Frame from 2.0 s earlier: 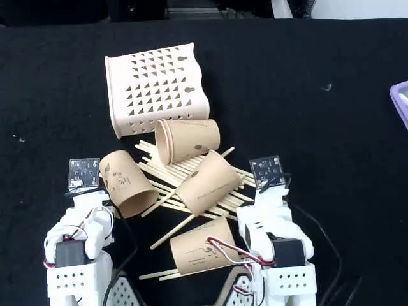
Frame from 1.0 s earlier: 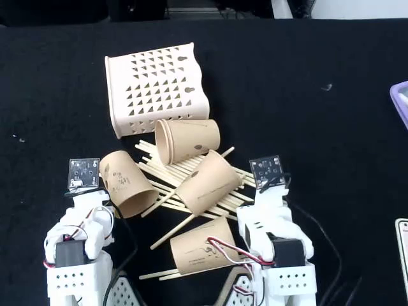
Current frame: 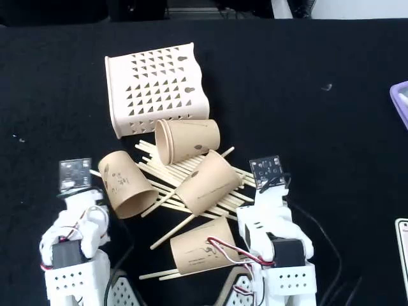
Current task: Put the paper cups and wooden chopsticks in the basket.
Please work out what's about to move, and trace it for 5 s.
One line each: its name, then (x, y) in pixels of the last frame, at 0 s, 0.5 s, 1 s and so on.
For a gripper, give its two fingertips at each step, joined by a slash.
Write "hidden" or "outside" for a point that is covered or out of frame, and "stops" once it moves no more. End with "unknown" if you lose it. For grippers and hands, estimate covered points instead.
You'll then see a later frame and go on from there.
beige perforated basket: (157, 91) (157, 91) (157, 91) (157, 91) (157, 90) (146, 86) (140, 86) (156, 93) (150, 90) (139, 84) (97, 82)
stack of paper cups: (187, 140) (187, 140) (187, 140) (187, 140) (187, 140) (188, 147) (188, 153) (188, 150) (187, 149) (187, 149) (187, 141)
brown paper cup: (127, 185) (113, 192) stops
brown paper cup: (209, 182) (209, 182) (209, 182) (209, 182) (209, 182) (211, 185) (213, 190) (215, 193) stops
wooden chopstick: (198, 212) (198, 212) (198, 212) (198, 212) (198, 212) (200, 215) (204, 222) (208, 230) stops
left gripper: (92, 212)/(96, 214) (50, 197)/(61, 197) (28, 146)/(62, 137) (72, 115)/(95, 112) (100, 102)/(115, 99) (91, 99)/(102, 98) (66, 102)/(77, 103) (54, 103)/(64, 105) (91, 82)/(102, 83) (80, 85)/(91, 87) (61, 104)/(71, 108)
right gripper: (250, 214)/(256, 212) (247, 173)/(256, 171) (266, 142)/(287, 136) (272, 104)/(305, 98) (250, 108)/(273, 108) (243, 125)/(261, 126) stops

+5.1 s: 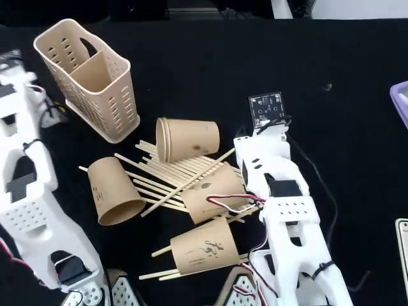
beige perforated basket: (91, 82) (91, 82) (101, 75) (90, 83) (91, 82) (97, 81) (118, 79) (136, 79) (146, 83) (143, 83) (140, 84)
stack of paper cups: (187, 140) (185, 108) (186, 96) (186, 94) (186, 94) (186, 94) (186, 94) (191, 99) (201, 108) (204, 109) (207, 111)
left gripper: (59, 107)/(68, 111) (37, 66)/(48, 68) (67, 59)/(81, 57) (48, 49)/(62, 46) (64, 75)/(81, 65) (89, 102)/(109, 81) (101, 95)/(112, 85) (113, 91)/(119, 88) (121, 93)/(128, 89) (114, 90)/(126, 87) (106, 88)/(124, 84)

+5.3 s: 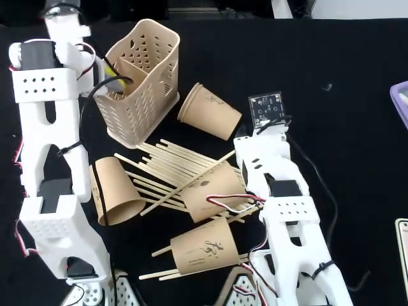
beige perforated basket: (138, 84) (138, 90) (134, 91) stops
stack of paper cups: (209, 112) (209, 112) (214, 113) (214, 113) (214, 113) (214, 114) (213, 114) (211, 123) (210, 128) stops
left gripper: (102, 86)/(122, 83) (90, 100)/(106, 83) (88, 88)/(99, 80) (92, 72)/(111, 64) (59, 65)/(78, 55) (42, 127)/(58, 122) (63, 157)/(77, 152) (69, 160)/(81, 154) stops
right gripper: (243, 126)/(261, 127) (243, 126)/(261, 127) (243, 126)/(261, 127) (242, 130)/(260, 131) (245, 118)/(265, 117) (225, 99)/(247, 100) (215, 101)/(236, 99) (238, 113)/(257, 112) (243, 115)/(262, 116) (218, 126)/(238, 125) (193, 137)/(214, 134)

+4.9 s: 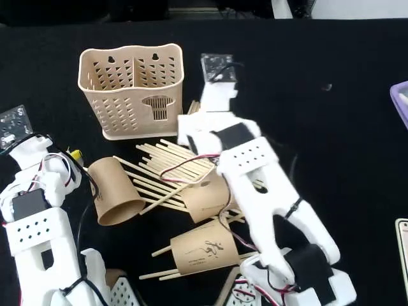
stack of paper cups: (210, 128) (211, 124) (217, 110) (219, 104) (219, 102) (231, 87) (237, 83) (257, 96) (277, 108) (295, 110) (311, 108)
right gripper: (194, 137)/(215, 134) (189, 135)/(209, 132) (220, 138)/(237, 138) (231, 125)/(249, 128) (229, 124)/(248, 115) (256, 129)/(271, 112) (284, 86)/(306, 94) (275, 96)/(292, 99) (266, 106)/(278, 103) (286, 106)/(295, 102) (322, 102)/(329, 101)

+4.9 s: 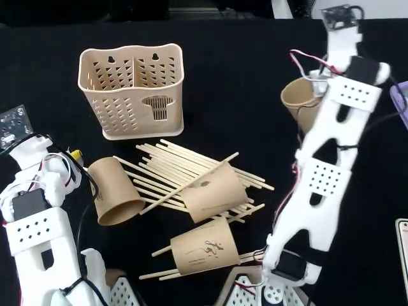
stack of paper cups: (307, 106) (325, 114) (323, 102) (253, 79) (162, 58) (157, 62) (152, 65) (156, 74) stops
left gripper: (69, 159)/(81, 154) (69, 159)/(81, 154) (69, 159)/(81, 154) (69, 160)/(81, 154) (68, 158)/(79, 151) (65, 159)/(76, 152) stops
right gripper: (317, 101)/(325, 99) (340, 108)/(346, 108) (340, 95)/(347, 96) (275, 69)/(284, 68) (183, 45)/(193, 42) (176, 50)/(185, 46) (169, 54)/(177, 51) (174, 60)/(190, 55) (155, 121)/(171, 112) (142, 188)/(154, 174) (133, 211)/(141, 200)

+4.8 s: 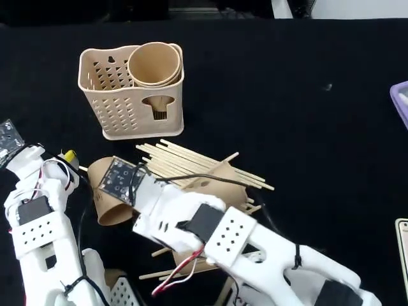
brown paper cup: (115, 191) (114, 192) (139, 169) (157, 130) (149, 49) (152, 61) (154, 67) stops
brown paper cup: (215, 193) (215, 193) (215, 193) (215, 193) (215, 193) (215, 193) (215, 193) (215, 194) (213, 199) (207, 223) (206, 202)
brown paper cup: (205, 246) (205, 246) (205, 246) (205, 246) (205, 246) (205, 246) (205, 246) (205, 247) (205, 248) (206, 274) (205, 278)
pile of wooden chopsticks: (193, 180) (193, 180) (193, 180) (193, 180) (193, 180) (193, 180) (193, 180) (192, 180) (191, 181) (189, 186) (188, 187)
wooden chopstick: (208, 230) (208, 230) (208, 230) (208, 230) (208, 230) (208, 230) (208, 230) (208, 231) (207, 232) (211, 255) (213, 266)
right gripper: (134, 214)/(144, 199) (131, 208)/(136, 201) (158, 166)/(166, 160) (179, 113)/(188, 108) (174, 34)/(184, 31) (177, 43)/(193, 38) (203, 71)/(223, 67) (222, 132)/(242, 124) (224, 184)/(240, 170) (217, 209)/(226, 200) (218, 191)/(224, 185)

